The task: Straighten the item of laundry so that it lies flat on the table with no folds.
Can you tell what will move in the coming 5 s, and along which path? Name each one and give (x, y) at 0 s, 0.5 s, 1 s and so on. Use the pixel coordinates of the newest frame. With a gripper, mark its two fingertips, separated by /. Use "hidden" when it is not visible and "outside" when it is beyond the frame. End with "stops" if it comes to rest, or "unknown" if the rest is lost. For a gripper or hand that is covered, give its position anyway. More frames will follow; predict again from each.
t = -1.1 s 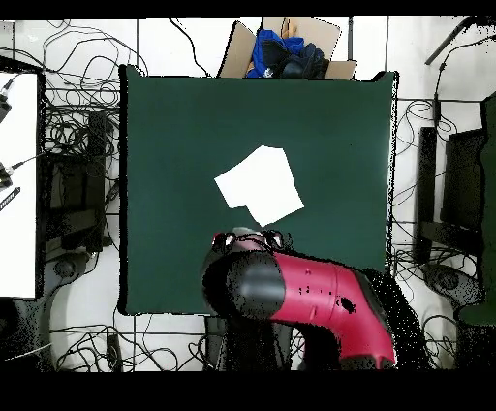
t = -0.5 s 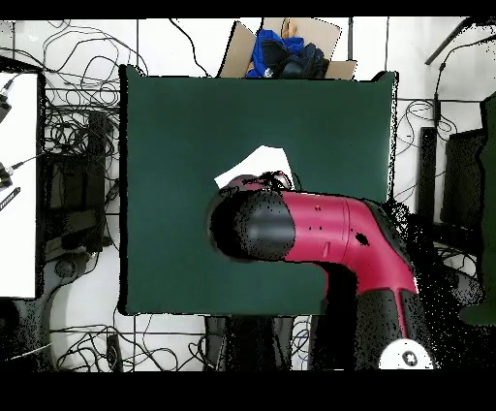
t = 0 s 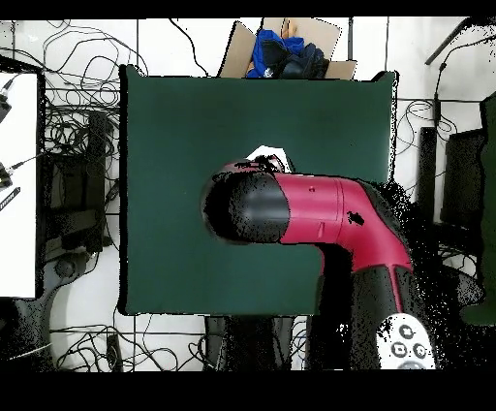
gripper: (244, 172)/(261, 164) (250, 169)/(266, 161) (253, 172)/(267, 164) (247, 179)/(260, 171) (248, 175)/(260, 167) (246, 175)/(258, 167) (246, 178)/(257, 170) (243, 184)/(254, 176) (236, 198)/(247, 190) (232, 208)/(242, 200) (232, 210)/(242, 202)

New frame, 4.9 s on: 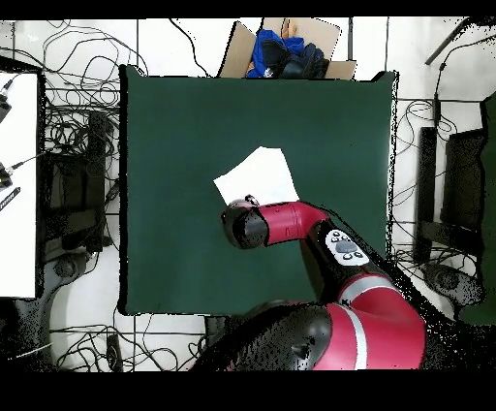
white cloth: (259, 186) (259, 186) (259, 186) (259, 186) (259, 186) (259, 187) (259, 187) (259, 199) (259, 231) (256, 246) (259, 236)
gripper: (232, 210)/(242, 202) (232, 210)/(242, 202) (232, 209)/(243, 201) (232, 209)/(243, 201) (233, 208)/(242, 201) (240, 202)/(240, 202) (240, 203)/(240, 203) (244, 218)/(244, 218) (253, 252)/(253, 252) (265, 267)/(265, 267) (267, 254)/(268, 254)

